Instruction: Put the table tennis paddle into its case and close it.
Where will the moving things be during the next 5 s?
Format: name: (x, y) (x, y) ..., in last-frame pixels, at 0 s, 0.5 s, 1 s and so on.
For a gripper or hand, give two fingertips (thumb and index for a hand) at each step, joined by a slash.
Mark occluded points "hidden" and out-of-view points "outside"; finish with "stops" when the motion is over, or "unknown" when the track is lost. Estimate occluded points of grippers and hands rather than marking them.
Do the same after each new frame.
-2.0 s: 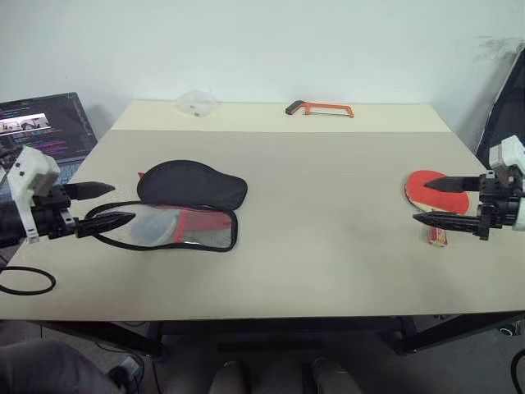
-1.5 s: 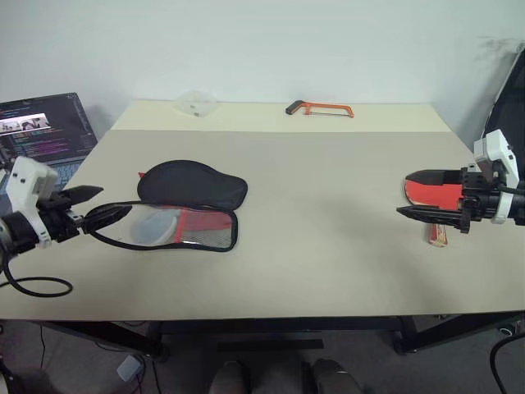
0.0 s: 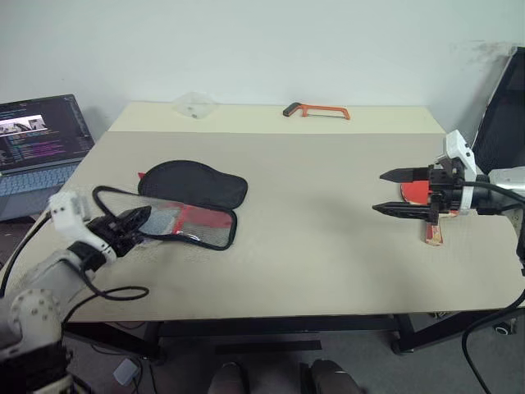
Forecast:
red and black paddle case: (177, 204) (243, 197) (305, 198) (313, 195) (307, 187) (295, 186) (279, 188) (274, 189) (268, 191) (267, 189) (272, 184)
red table tennis paddle: (432, 199) (441, 203) (444, 204) (445, 204) (445, 204) (441, 203) (439, 202) (438, 201) stops
blue and white plush keychain: (154, 227) (201, 217) (259, 204) (280, 188) (278, 182) (270, 183) (261, 185) (258, 186) stops
left gripper: (150, 206)/(152, 209) (220, 191)/(221, 194) (285, 194)/(285, 196) (275, 188)/(276, 191) (270, 173)/(272, 176) (252, 167)/(259, 178) (227, 168)/(238, 184) (212, 174)/(228, 192) (198, 181)/(218, 200) (188, 184)/(210, 206) (186, 183)/(209, 204)
right gripper: (379, 176)/(372, 207) (391, 179)/(381, 210) (400, 183)/(388, 214) (402, 182)/(388, 213) (397, 185)/(384, 217) (389, 175)/(366, 190) (377, 179)/(351, 183) (362, 184)/(338, 186) (348, 189)/(324, 188) (337, 194)/(317, 193) (332, 191)/(319, 192)

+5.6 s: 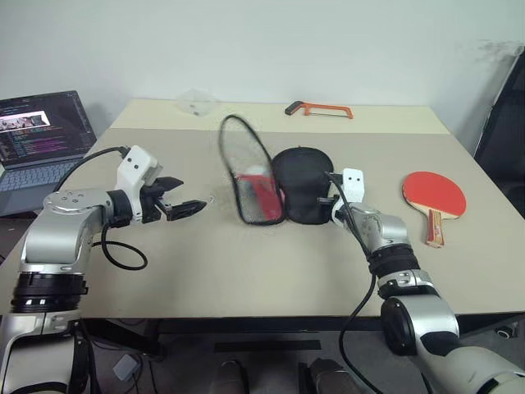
red and black paddle case: (278, 177) (310, 173) (325, 174) (318, 176) stops
red table tennis paddle: (434, 201) (432, 200) (434, 200) (431, 199) (433, 200) (435, 200) (435, 200) (428, 189) (391, 130) (349, 160) (349, 167)
blue and white plush keychain: (256, 180) (267, 165) (272, 162) (267, 161) (269, 161) (270, 161) (271, 161) (270, 161) stops
left gripper: (184, 182)/(208, 203) (190, 182)/(213, 203) (195, 182)/(217, 204) (195, 182)/(217, 204) (199, 180)/(220, 202) (207, 180)/(226, 202) (215, 183)/(232, 206) (220, 185)/(236, 209) (219, 186)/(235, 209) (218, 196)/(235, 220) (218, 196)/(235, 220)
right gripper: (326, 188)/(322, 192) (354, 181)/(350, 184) (368, 179)/(364, 182) (357, 181)/(353, 185) (380, 178)/(361, 177) (404, 186)/(382, 185) (426, 204)/(405, 202) (428, 207)/(420, 207) (393, 156)/(386, 156) (354, 178)/(345, 178) (354, 185)/(345, 185)

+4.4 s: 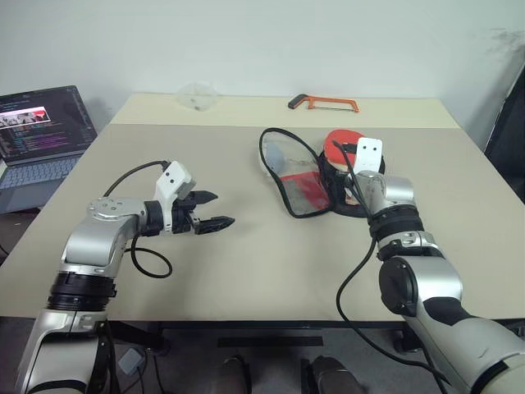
red and black paddle case: (322, 174) (319, 174) (318, 174) (328, 176) (323, 175) (344, 173) (359, 178) (354, 177) (354, 177) (348, 176) (342, 176)
red table tennis paddle: (349, 158) (349, 166) (349, 170) (359, 173) (354, 173) (358, 174) (359, 173) (355, 173) (354, 174) (349, 173) (342, 172)
left gripper: (218, 196)/(235, 220) (218, 196)/(235, 220) (218, 196)/(235, 220) (235, 185)/(253, 209) (269, 192)/(274, 197) (319, 180)/(322, 185) (354, 178)/(356, 182) (270, 164)/(280, 175) (231, 188)/(250, 211) (228, 194)/(247, 218) (231, 194)/(249, 219)
right gripper: (354, 176)/(345, 176) (354, 183)/(345, 183) (356, 187)/(338, 185) (399, 163)/(375, 160) (374, 158)/(348, 180) (390, 142)/(359, 161) (411, 126)/(376, 140) (398, 174)/(378, 171) (379, 186)/(362, 191) (369, 187)/(358, 195) (356, 190)/(349, 196)

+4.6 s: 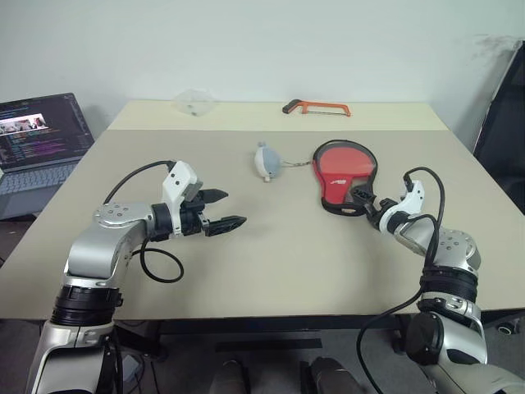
red and black paddle case: (345, 176) (341, 176) (338, 175) (328, 182) (308, 211) (297, 244) (295, 253) (298, 254) (301, 254) stops
red table tennis paddle: (345, 172) (342, 172) (339, 172) (329, 178) (308, 205) (297, 235) (296, 242) (298, 242) (300, 242) stops
blue and white plush keychain: (267, 162) (265, 162) (262, 163) (262, 163) (266, 169) (275, 180) (276, 185) (278, 185) (279, 184) (284, 183) (285, 182)
left gripper: (229, 194)/(247, 218) (231, 195)/(250, 219) (233, 195)/(252, 219) (231, 195)/(249, 220) (226, 197)/(244, 222) (225, 197)/(243, 223) (227, 191)/(246, 215) (232, 175)/(252, 195) (236, 158)/(258, 176) (254, 168)/(275, 185) (266, 175)/(285, 190)
right gripper: (363, 187)/(351, 194) (355, 191)/(348, 196) (347, 192)/(344, 197) (333, 197)/(330, 202) (316, 235)/(313, 240) (312, 280)/(310, 284) (306, 278)/(301, 284) (305, 241)/(290, 250) (304, 204)/(279, 216) (299, 209)/(276, 224) (299, 213)/(277, 228)

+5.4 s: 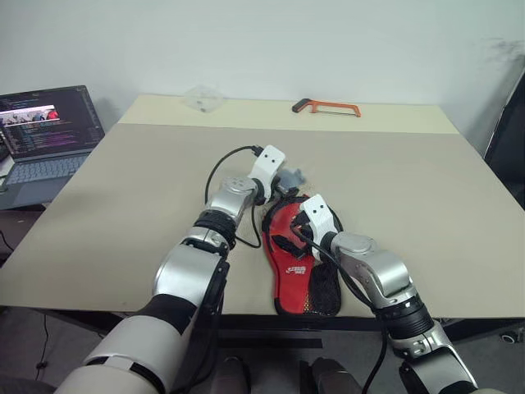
blue and white plush keychain: (286, 181) (284, 176) (289, 161) (304, 158) (306, 171) (301, 180) stops
left gripper: (281, 177)/(299, 190) (293, 173)/(297, 181) (294, 163)/(299, 167) (308, 157)/(313, 161) (312, 167)/(317, 172) (317, 169)/(317, 195) (282, 167)/(295, 196) (291, 222)/(308, 249) (291, 224)/(309, 243) (298, 227)/(317, 245) (305, 230)/(323, 247)
right gripper: (292, 221)/(272, 236) (292, 216)/(275, 232) (294, 222)/(276, 240) (290, 231)/(275, 250) (289, 231)/(273, 250) (295, 230)/(278, 252) (334, 218)/(318, 247) (345, 160)/(322, 172) (321, 164)/(298, 169) (312, 174)/(294, 176) (311, 179)/(296, 181)
human hand on the left: outside outside (46, 90)/(30, 77) (93, 122)/(80, 92) (46, 154)/(75, 135) outside outside outside outside outside outside
human hand on the right: outside outside outside outside outside outside outside outside outside (0, 175)/(11, 180) (0, 158)/(15, 163)

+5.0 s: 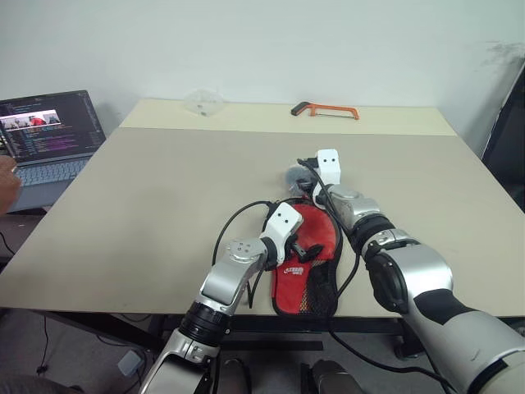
blue and white plush keychain: (302, 179) (313, 173) (327, 165) (347, 174) (365, 197) (373, 227) (373, 266) (363, 332) (355, 337) (364, 295) (373, 274)
left gripper: (305, 230)/(323, 247) (308, 231)/(326, 248) (312, 232)/(330, 249) (315, 231)/(333, 248) (319, 229)/(337, 246) (318, 224)/(336, 241) (315, 218)/(333, 235) (313, 219)/(331, 236) (313, 219)/(331, 236) (289, 209)/(305, 231) (248, 190)/(260, 220)
right gripper: (311, 179)/(296, 181) (316, 173)/(308, 175) (327, 164)/(321, 167) (350, 173)/(345, 177) (372, 196)/(368, 200) (381, 228)/(377, 233) (383, 270)/(379, 277) (380, 335)/(376, 342) (374, 336)/(370, 344) (388, 272)/(384, 290) (407, 222)/(404, 257)
human hand on the right: (0, 158)/(15, 163) (2, 133)/(36, 145) (4, 107)/(66, 129) outside outside outside outside outside outside outside outside

